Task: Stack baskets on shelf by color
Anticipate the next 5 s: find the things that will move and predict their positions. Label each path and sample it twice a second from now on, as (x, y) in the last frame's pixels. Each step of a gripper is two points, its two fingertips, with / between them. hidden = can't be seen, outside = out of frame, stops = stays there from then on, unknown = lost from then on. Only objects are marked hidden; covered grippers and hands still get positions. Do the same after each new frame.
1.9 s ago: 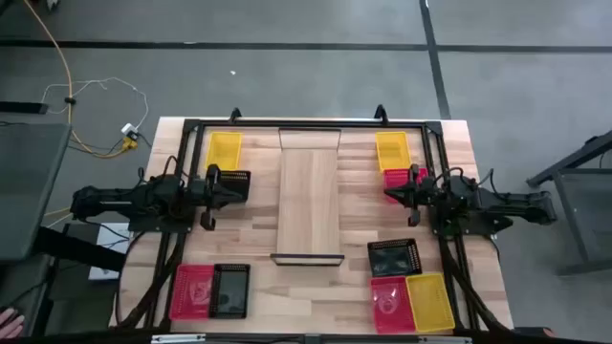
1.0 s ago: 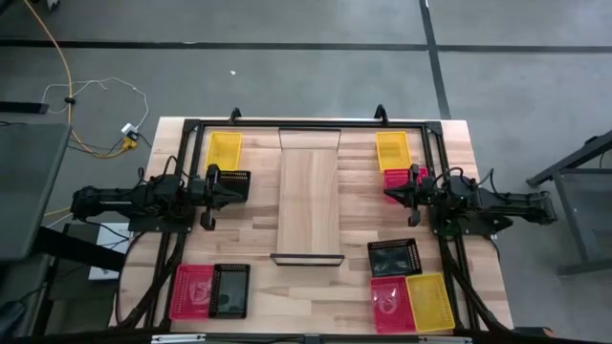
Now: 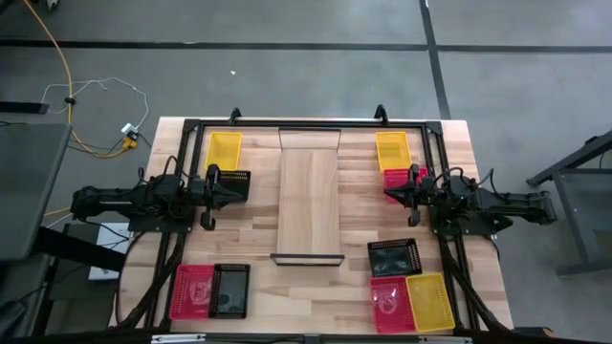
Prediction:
yellow plastic basket: (393, 151) (393, 151) (393, 151) (393, 151) (393, 151) (393, 151) (393, 151) (391, 150) (392, 149) (392, 146) (362, 133)
robot's right gripper: (384, 191)/(384, 191) (384, 191)/(384, 191) (384, 191)/(384, 191) (384, 191)/(384, 191) (401, 163)/(401, 163) (383, 146)/(388, 143) (377, 149)/(390, 147) (371, 150)/(383, 149) (368, 153)/(380, 151) (376, 148)/(376, 148) (371, 112)/(371, 112)

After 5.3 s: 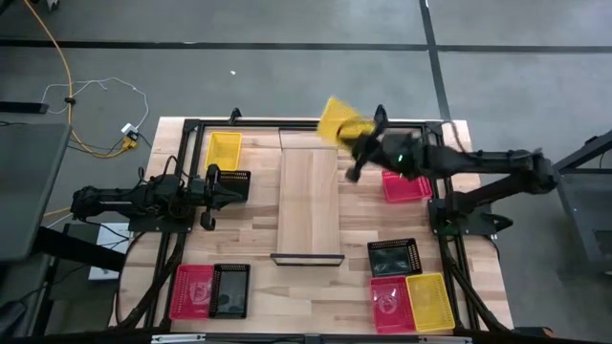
yellow plastic basket: (344, 125) (302, 173) (305, 168) (308, 163) stops
robot's right gripper: (338, 142)/(338, 142) (301, 188)/(301, 188) (301, 179)/(301, 179) (307, 177)/(307, 177) (307, 175)/(307, 174) (308, 177)/(308, 166) (334, 171)/(337, 160) (339, 154)/(340, 153) (335, 151)/(335, 151) (333, 148)/(333, 148) (328, 138)/(328, 138)

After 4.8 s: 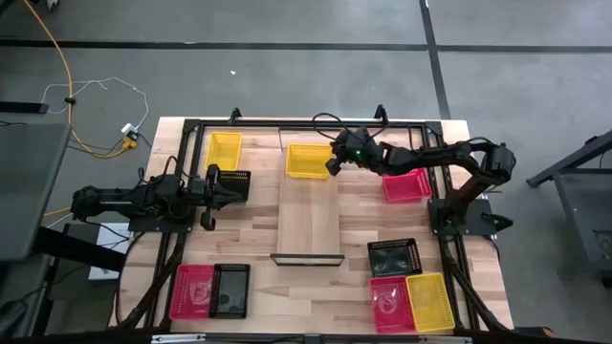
robot's left gripper: (241, 197)/(241, 197) (241, 197)/(241, 197) (241, 197)/(241, 197) (241, 197)/(241, 197) (241, 197)/(241, 197) (241, 197)/(241, 197) (241, 197)/(241, 197) (237, 186)/(237, 186) (243, 157)/(247, 164) (236, 150)/(246, 155) (234, 150)/(245, 152)
robot's right gripper: (331, 144)/(331, 144) (325, 140)/(325, 140) (312, 138)/(312, 138) (313, 141)/(313, 141) (310, 145)/(310, 145) (316, 151)/(316, 151) (341, 160)/(341, 160) stops

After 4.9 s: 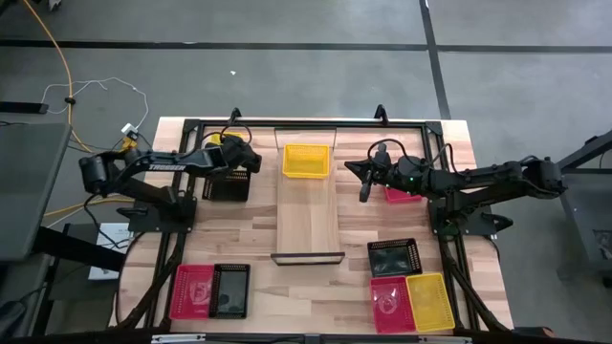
yellow plastic basket: (224, 152) (225, 151) (226, 144) (234, 120) (276, 143) (309, 156) (309, 154) (307, 155) stops
robot's left gripper: (235, 150)/(246, 153) (234, 152)/(242, 154) (240, 143)/(240, 143) (247, 128)/(247, 128) (290, 166)/(290, 166) (314, 173)/(314, 173) (311, 168)/(311, 168) (312, 170)/(312, 170) (311, 162)/(311, 171) (307, 163)/(308, 176) (279, 170)/(279, 184)
robot's right gripper: (345, 164)/(345, 164) (345, 164)/(345, 164) (344, 164)/(345, 164) (346, 160)/(346, 160) (359, 146)/(359, 146) (362, 150)/(362, 150) (362, 151)/(362, 151) (362, 151)/(362, 151) (362, 151)/(362, 151) (359, 157)/(359, 157) (355, 165)/(357, 161)

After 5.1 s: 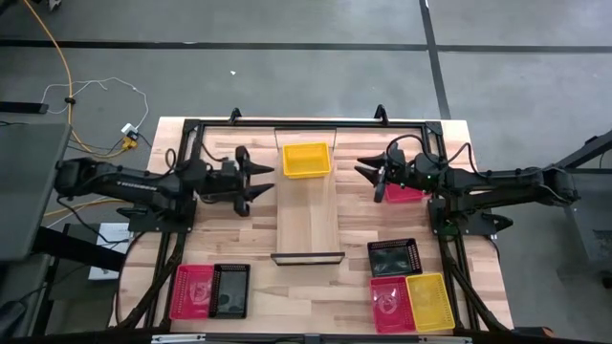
yellow plastic basket: (429, 302) (429, 302) (429, 302) (429, 302) (428, 300) (427, 298) (422, 291) (403, 266) (371, 208) (332, 165) (309, 160)
pink plastic basket: (391, 305) (391, 305) (391, 305) (391, 305) (389, 303) (387, 302) (383, 301) (374, 298) stops
robot's left gripper: (274, 170)/(274, 184) (274, 175)/(274, 188) (274, 180)/(274, 194) (274, 180)/(274, 194) (274, 180)/(274, 193) (274, 180)/(274, 193) (274, 180)/(274, 193) (274, 180)/(274, 193) (274, 179)/(274, 192) (274, 179)/(273, 193) (273, 187)/(272, 201)
robot's right gripper: (355, 167)/(357, 160) (370, 213)/(371, 205) (412, 265)/(419, 257) (429, 283)/(432, 273) (429, 278)/(431, 268) (427, 273)/(428, 268) (433, 270)/(433, 269) (432, 259)/(433, 259) (392, 185)/(392, 185) (342, 163)/(342, 163) (329, 164)/(329, 164)

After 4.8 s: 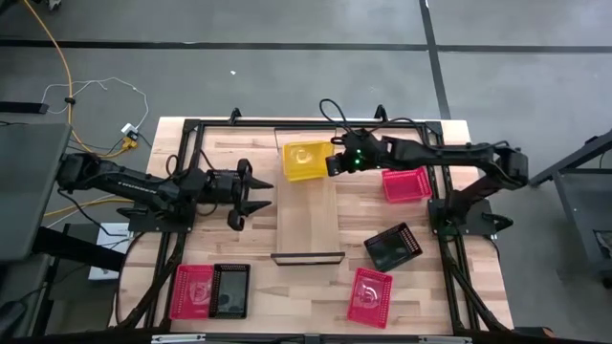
pink plastic basket: (406, 184) (406, 184) (406, 184) (406, 184) (406, 184) (406, 184) (406, 184) (406, 184) (406, 184) (401, 177) (375, 189)
robot's right gripper: (329, 164)/(329, 164) (332, 164)/(332, 164) (330, 164)/(335, 162) (347, 163)/(353, 157) (365, 183)/(368, 179) (368, 173)/(372, 170) (408, 173)/(419, 168) (418, 179)/(431, 175) (417, 180)/(430, 177) (422, 174)/(423, 174) (392, 161)/(392, 161)

